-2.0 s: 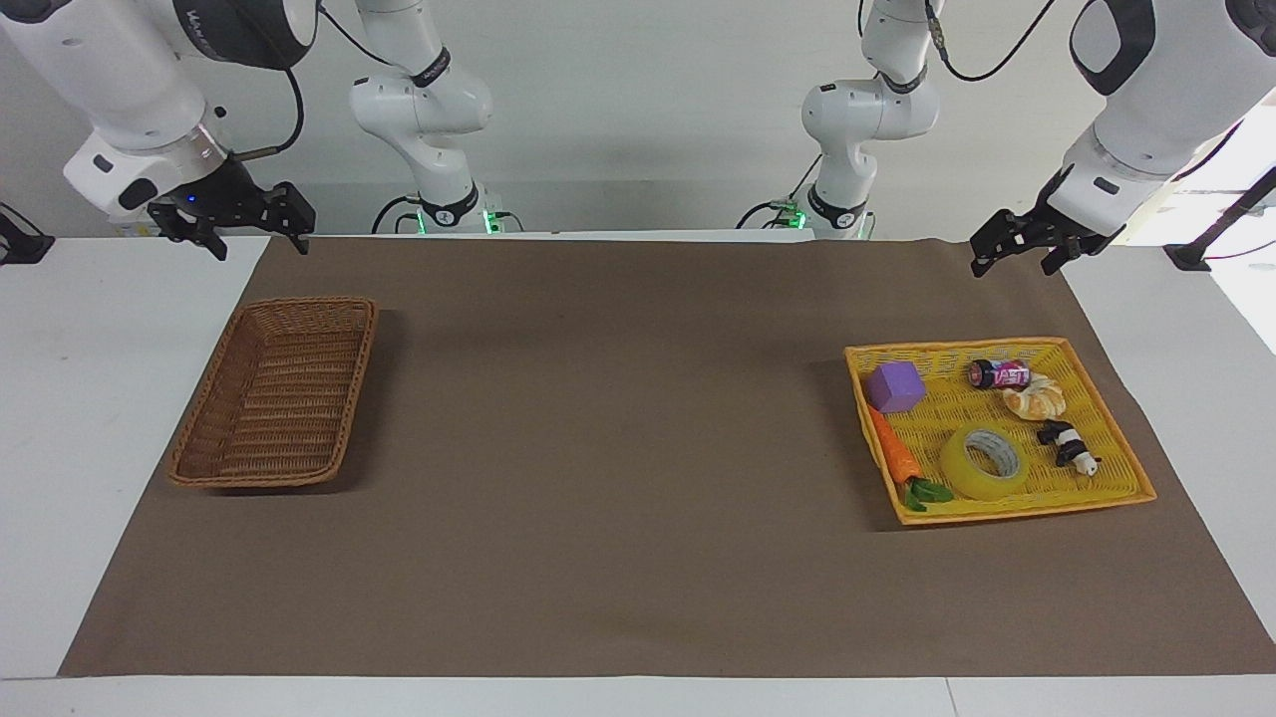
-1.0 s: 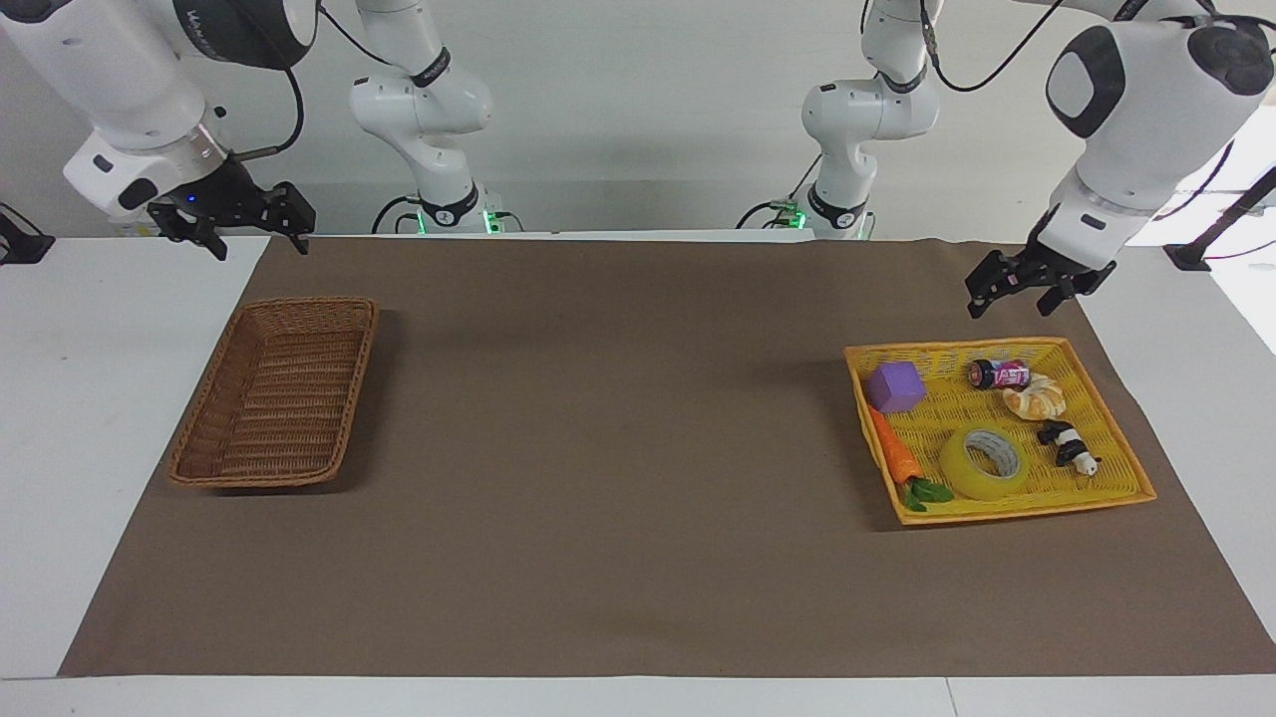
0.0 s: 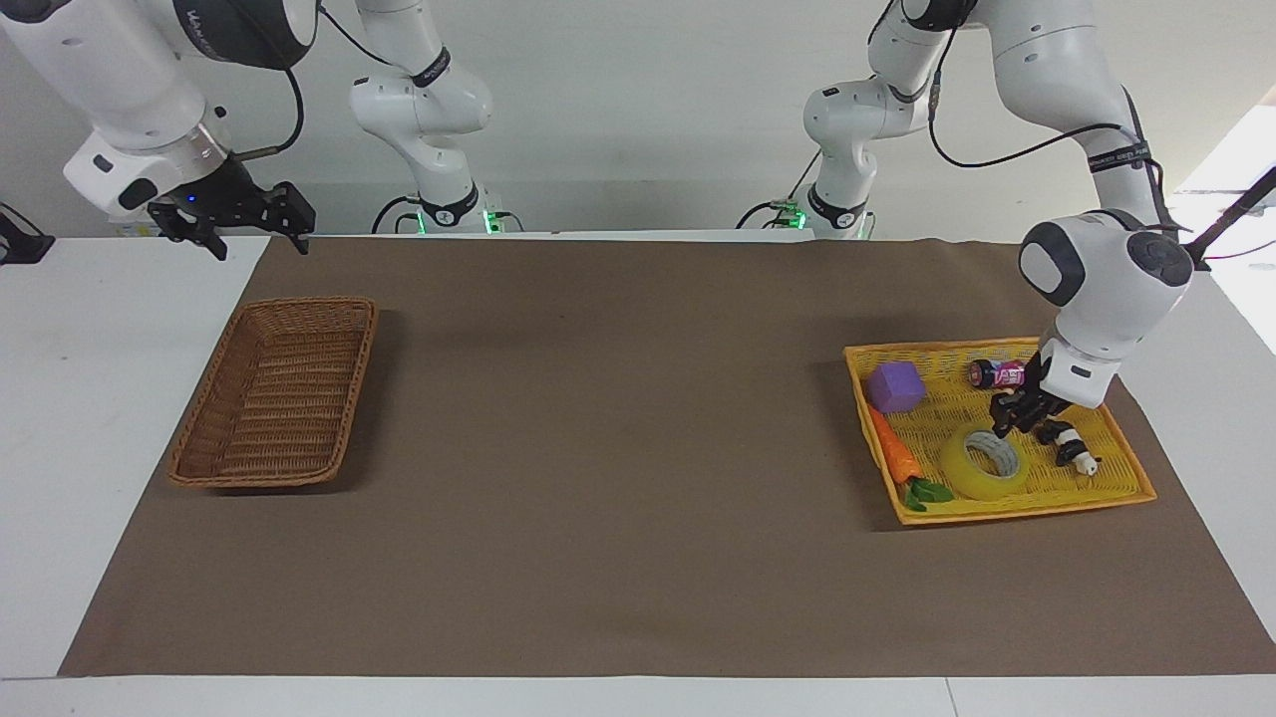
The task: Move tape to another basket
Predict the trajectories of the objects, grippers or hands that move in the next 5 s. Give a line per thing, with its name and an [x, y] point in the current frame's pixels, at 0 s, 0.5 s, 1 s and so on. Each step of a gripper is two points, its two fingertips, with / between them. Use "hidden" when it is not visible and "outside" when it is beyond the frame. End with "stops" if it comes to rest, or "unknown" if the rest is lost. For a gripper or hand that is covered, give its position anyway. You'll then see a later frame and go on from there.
yellow tape roll: [983, 462] [983, 462] [983, 462] [981, 459] [968, 442] [823, 402] [701, 366] [689, 362] stops
robot's left gripper: [1000, 433]/[1022, 428] [1003, 449]/[1024, 444] [995, 464]/[1013, 460] [996, 464]/[1007, 462] [996, 447]/[1007, 445] [819, 406]/[831, 405] [703, 371]/[715, 371] [709, 374]/[721, 373] [699, 368]/[711, 368] stops
robot's right gripper: [226, 253]/[301, 248] [226, 253]/[301, 248] [226, 253]/[301, 248] [226, 253]/[301, 248] [226, 253]/[301, 248] [226, 253]/[301, 248] [255, 274]/[326, 261] [411, 356]/[438, 326] [601, 392]/[626, 368] [638, 392]/[662, 370] [650, 385]/[672, 365]

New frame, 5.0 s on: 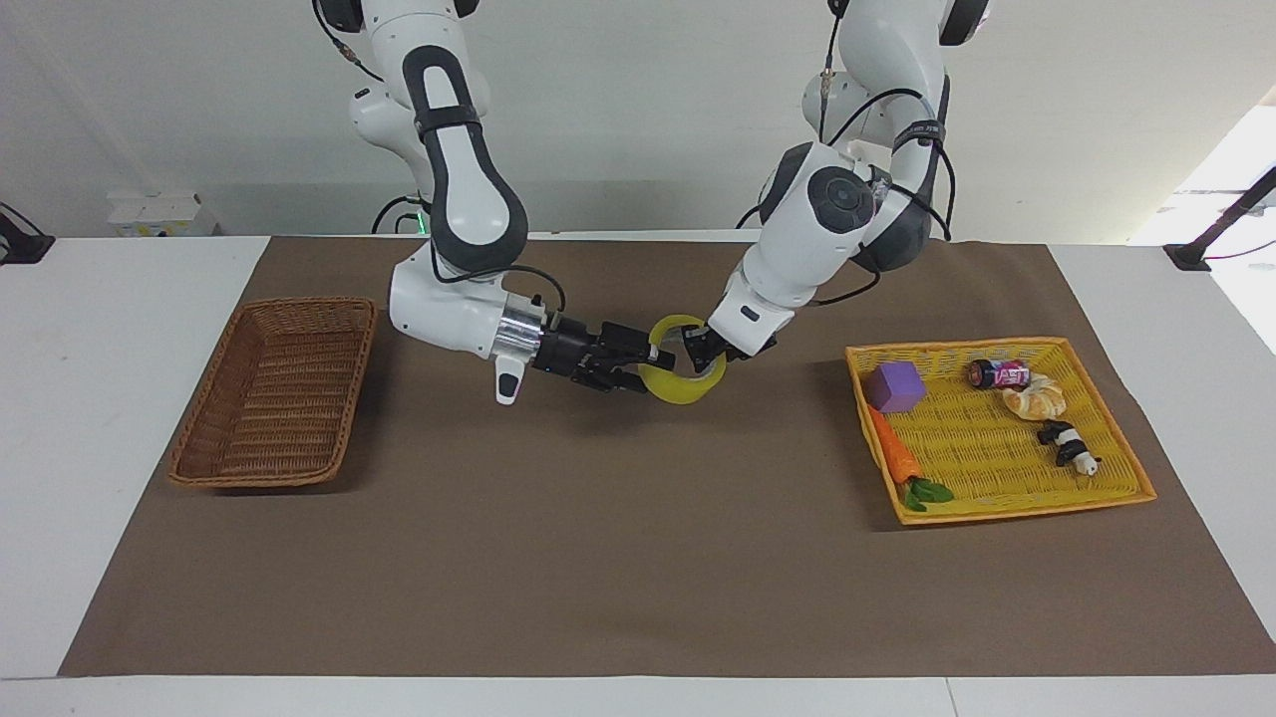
yellow tape roll: [682, 358] [682, 358] [682, 358] [666, 357] [527, 370] [297, 357] [296, 366] [304, 371] [302, 379] [296, 386] [293, 390]
robot's left gripper: [699, 368]/[711, 368] [699, 368]/[711, 368] [698, 367]/[710, 367] [690, 363]/[722, 362] [810, 374]/[864, 367] [1004, 393]/[1050, 382] [1002, 391]/[1049, 380] [1014, 368]/[1064, 358] [1000, 280]/[1063, 273] [994, 278]/[1057, 271] [993, 275]/[1055, 266]
robot's right gripper: [648, 386]/[672, 364] [655, 382]/[674, 366] [662, 376]/[676, 363] [655, 375]/[669, 362] [514, 388]/[528, 374] [274, 374]/[287, 360] [269, 381]/[281, 368] [286, 387]/[299, 374] [266, 392]/[295, 367] [196, 378]/[255, 349] [217, 301]/[286, 287]

